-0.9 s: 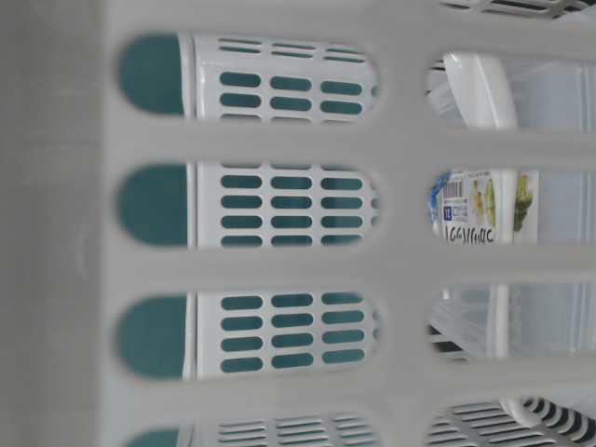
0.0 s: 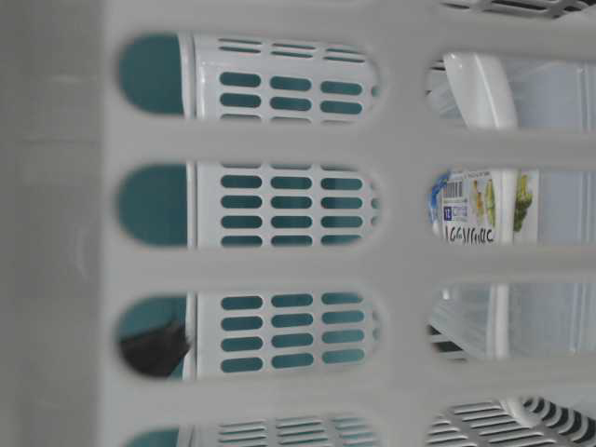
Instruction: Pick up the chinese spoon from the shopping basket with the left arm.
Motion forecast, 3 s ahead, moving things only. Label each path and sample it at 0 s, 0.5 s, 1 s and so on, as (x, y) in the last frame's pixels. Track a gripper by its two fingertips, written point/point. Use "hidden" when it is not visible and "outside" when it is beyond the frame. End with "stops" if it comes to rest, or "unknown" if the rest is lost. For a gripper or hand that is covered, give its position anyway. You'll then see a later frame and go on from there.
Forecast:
white chinese spoon: (497, 220) (497, 220) (497, 220) (507, 225) (308, 198) (174, 190) (149, 190)
black robot gripper: (179, 324)/(190, 345) (316, 268)/(327, 279) (501, 242)/(505, 268) (537, 238)/(534, 261) (333, 215)/(330, 237) (199, 214)/(198, 233) (175, 216)/(174, 234)

